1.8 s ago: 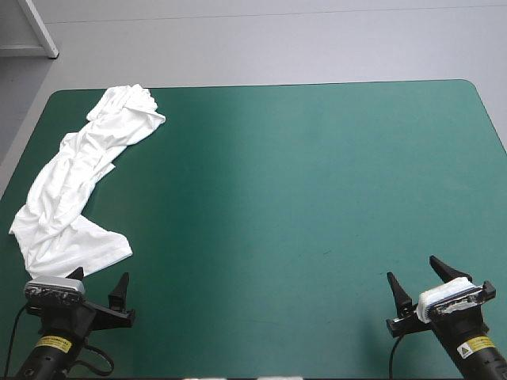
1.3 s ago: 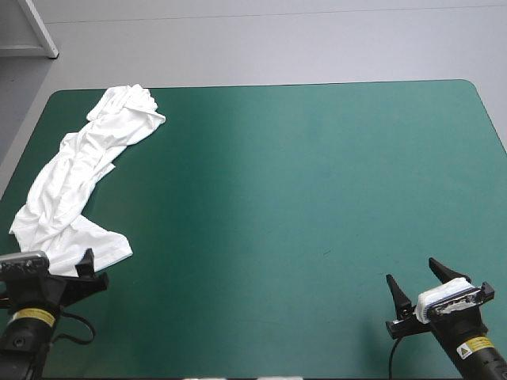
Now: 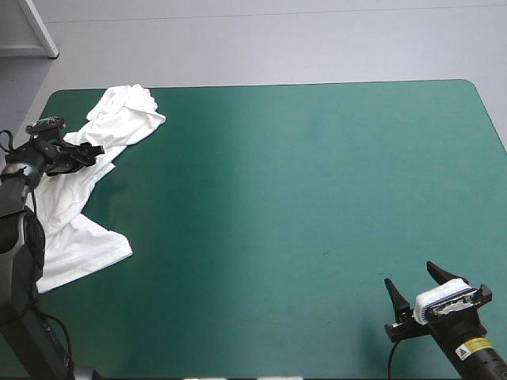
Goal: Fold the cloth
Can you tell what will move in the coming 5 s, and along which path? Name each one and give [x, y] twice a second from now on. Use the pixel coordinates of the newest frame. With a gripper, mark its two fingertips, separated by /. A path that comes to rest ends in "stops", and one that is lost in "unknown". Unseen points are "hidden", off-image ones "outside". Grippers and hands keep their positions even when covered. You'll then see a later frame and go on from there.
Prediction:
white t-shirt: [81, 192] [139, 164] [235, 180] [283, 205] stops
left gripper: [89, 150]/[97, 158] [160, 157]/[163, 159] [266, 184]/[268, 187] [303, 213]/[307, 219] [262, 204]/[278, 214] [210, 223]/[235, 235] [162, 271]/[189, 280] [181, 264]/[203, 271] [187, 262]/[201, 267] [189, 264]/[193, 266] [189, 263]/[193, 266]
right gripper: [387, 279]/[429, 262] [388, 277]/[430, 260] [388, 276]/[430, 260] [391, 275]/[433, 259] [402, 264]/[440, 256] [407, 255]/[443, 252] [402, 245]/[435, 243] [397, 224]/[426, 222] [388, 193]/[413, 195] [369, 171]/[382, 185] [367, 175]/[376, 185]

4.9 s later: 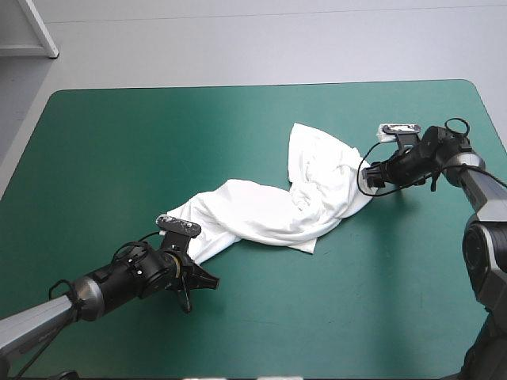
white t-shirt: [281, 205] [280, 205] [292, 175] [287, 151] [281, 174] [331, 191] [320, 175] stops
left gripper: [189, 264]/[193, 266] [189, 263]/[193, 265] [119, 136]/[125, 138] [0, 33]/[0, 37] [0, 38]/[0, 41] [157, 91]/[163, 94] [178, 96]/[183, 99] [185, 111]/[197, 115] [176, 115]/[193, 127] [188, 139]/[203, 150] [200, 153]/[212, 161]
right gripper: [367, 174]/[377, 186] [369, 177]/[373, 181] [416, 95]/[421, 96] [505, 28]/[505, 30] [505, 41]/[505, 43] [436, 65]/[441, 66] [399, 86]/[405, 87] [375, 112]/[389, 112] [382, 122]/[399, 126] [401, 197]/[417, 202] [407, 211]/[422, 216]

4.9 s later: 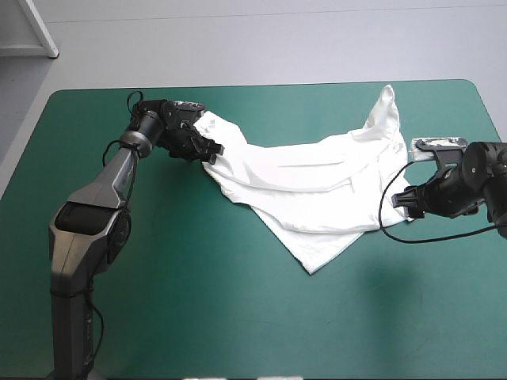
white t-shirt: [317, 177] [317, 177] [315, 177] [312, 175] [290, 152] [267, 118] [265, 142] [276, 166] [273, 169] [269, 182] [269, 185]
left gripper: [200, 152]/[212, 161] [202, 157]/[209, 162] [196, 160]/[200, 162] [191, 141]/[195, 143] [160, 64]/[164, 67] [41, 16]/[47, 17] [10, 0]/[16, 0] [87, 5]/[93, 7] [154, 46]/[159, 48] [176, 83]/[180, 85] [168, 98]/[187, 99]
right gripper: [406, 211]/[422, 215] [407, 211]/[419, 218] [399, 211]/[405, 214] [403, 196]/[407, 199] [430, 96]/[435, 99] [487, 39]/[488, 42] [505, 12]/[505, 15] [472, 5]/[475, 8] [409, 45]/[414, 47] [365, 85]/[370, 87] [357, 104]/[372, 108]

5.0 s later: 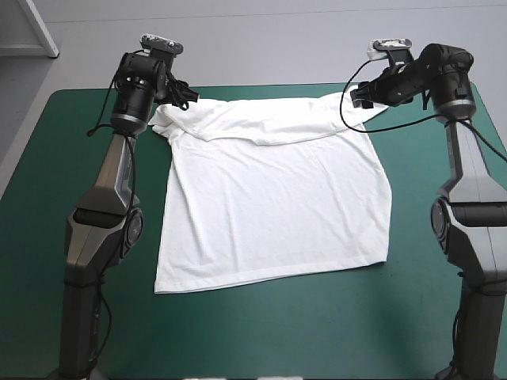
white t-shirt: [269, 185] [269, 185] [269, 185] [269, 185] [269, 185] [269, 185] [269, 179] [270, 156] [271, 134] [274, 124] [279, 127]
left gripper: [169, 97]/[187, 99] [159, 107]/[178, 107] [145, 197]/[168, 201] [142, 267]/[165, 273] [163, 277]/[175, 281] [169, 279]/[173, 281] [156, 254]/[160, 255] [110, 164]/[115, 167] [64, 74]/[70, 78] [51, 25]/[57, 28] [69, 15]/[75, 17]
right gripper: [356, 103]/[371, 107] [387, 124]/[406, 128] [386, 177]/[402, 180] [385, 212]/[399, 214] [381, 212]/[395, 214] [374, 227]/[385, 230] [380, 212]/[385, 214] [405, 141]/[410, 143] [431, 71]/[436, 73] [444, 30]/[449, 32] [444, 18]/[449, 19]

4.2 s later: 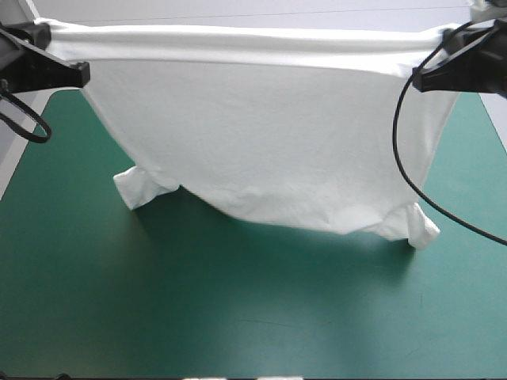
white t-shirt: [271, 123] [276, 125] [281, 128] [287, 131] [270, 121] [271, 133] [274, 178] [272, 209] [271, 223] [271, 228] [271, 228]
left gripper: [41, 30]/[48, 34] [60, 20]/[66, 23] [78, 10]/[84, 11] [97, 0]/[103, 0] [147, 57]/[152, 58] [161, 132]/[165, 134] [143, 235]/[148, 237] [132, 300]/[138, 301] [128, 305]/[142, 307] [133, 257]/[154, 261] [146, 203]/[164, 206]
right gripper: [444, 36]/[449, 38] [444, 24]/[449, 25] [444, 12]/[449, 13] [444, 0]/[449, 0] [397, 65]/[402, 66] [382, 141]/[387, 143] [392, 234]/[398, 235] [397, 293]/[403, 294] [389, 300]/[401, 302] [382, 276]/[399, 280] [385, 257]/[402, 261]

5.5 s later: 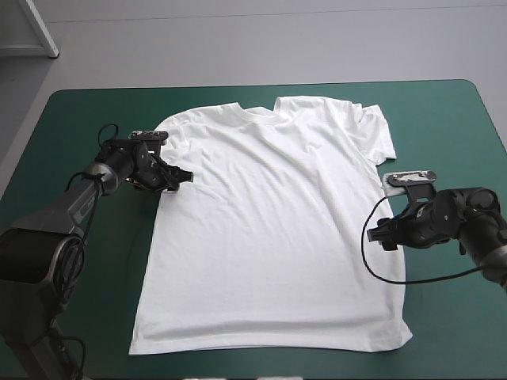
white t-shirt: [271, 228] [271, 228] [271, 228] [269, 216] [267, 196] [263, 165] [256, 117] [250, 69] [258, 137] [262, 175] [260, 218]
left gripper: [160, 186]/[175, 188] [163, 186]/[173, 188] [165, 185]/[171, 187] [156, 164]/[160, 166] [139, 128]/[143, 130] [126, 95]/[131, 96] [120, 65]/[124, 67] [113, 36]/[118, 38] [136, 134]/[141, 135] [132, 216]/[137, 218] [118, 277]/[128, 279]
right gripper: [380, 244]/[396, 248] [373, 215]/[387, 218] [366, 187]/[377, 189] [371, 158]/[380, 160] [385, 129]/[391, 131] [392, 97]/[396, 99] [388, 59]/[393, 61] [384, 21]/[389, 23] [381, 127]/[386, 128] [389, 208]/[394, 209] [388, 266]/[402, 267]

